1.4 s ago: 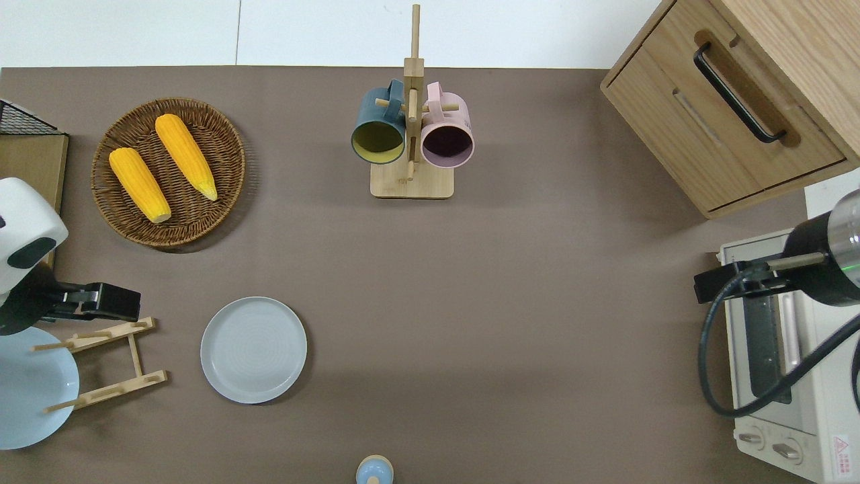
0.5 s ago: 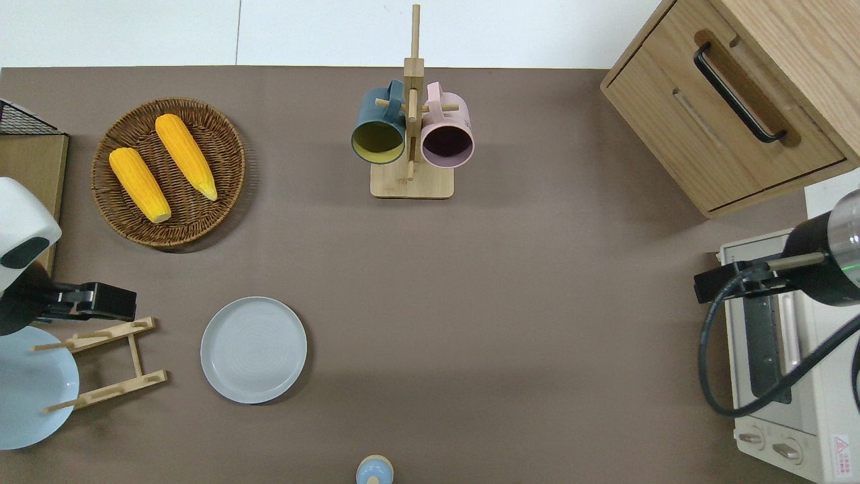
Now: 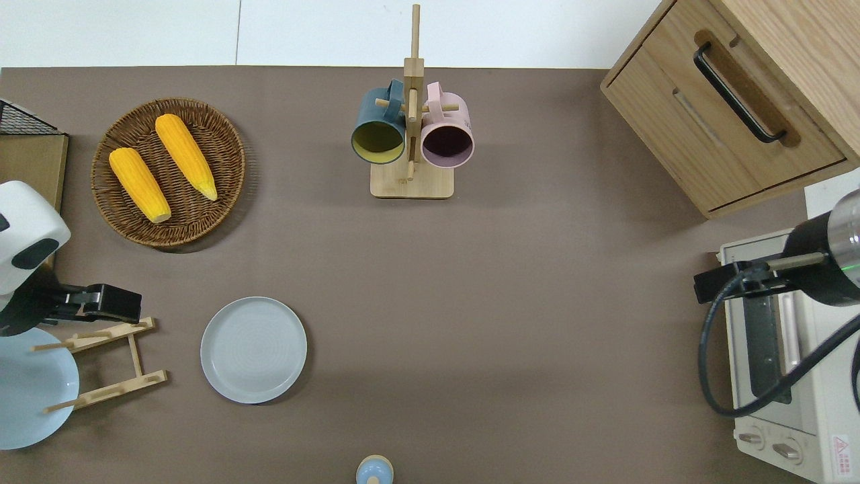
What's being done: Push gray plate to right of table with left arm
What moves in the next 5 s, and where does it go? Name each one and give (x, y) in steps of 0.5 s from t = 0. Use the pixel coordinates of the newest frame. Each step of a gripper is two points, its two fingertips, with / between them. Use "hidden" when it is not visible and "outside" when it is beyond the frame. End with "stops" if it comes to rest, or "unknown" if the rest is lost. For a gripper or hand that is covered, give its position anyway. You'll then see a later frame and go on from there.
robot's left gripper: (133, 316)/(58, 318) (147, 313)/(76, 315) (163, 308)/(95, 310) (173, 307)/(109, 308) (178, 306)/(115, 308) (181, 306)/(119, 308) (182, 304)/(120, 306) (182, 304)/(122, 306) (193, 311)/(135, 313) (208, 319)/(155, 321) (223, 330)/(172, 332)

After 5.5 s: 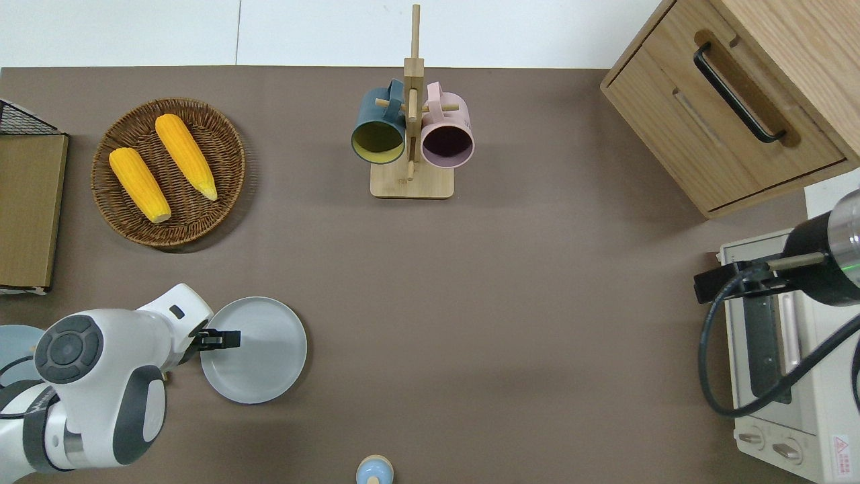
gray plate: (254, 350) (254, 350) (255, 350) (263, 347) (274, 341) (287, 338) (300, 336) (325, 336) (364, 338) (402, 340) (426, 337)
robot's left gripper: (230, 340)/(181, 341) (237, 342)/(189, 342) (232, 341)/(205, 341) (221, 340)/(218, 340) (225, 340)/(224, 340) (247, 340)/(246, 340) (249, 339)/(248, 340) (275, 343)/(274, 343) (322, 351)/(321, 351) (353, 351)/(352, 351) (387, 347)/(386, 347)

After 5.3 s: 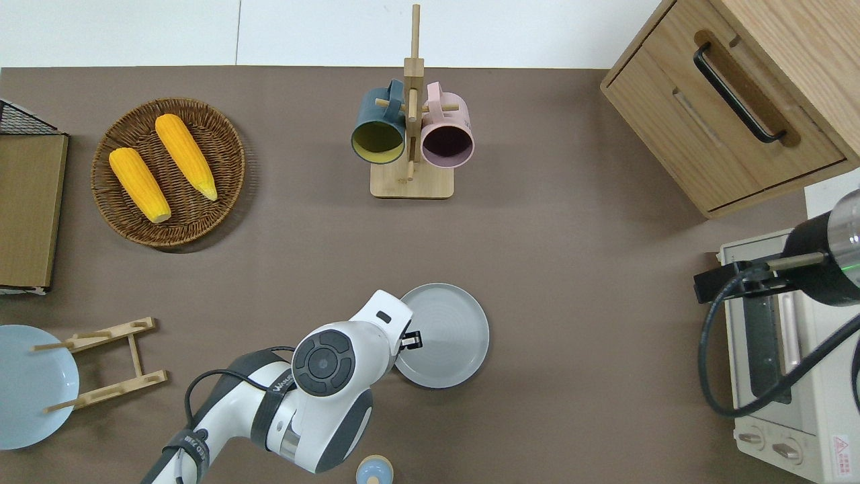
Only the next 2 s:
robot's left gripper: (400, 343)/(384, 346) (416, 335)/(369, 344) (360, 337)/(305, 341) (271, 331)/(204, 334) (219, 334)/(146, 334)

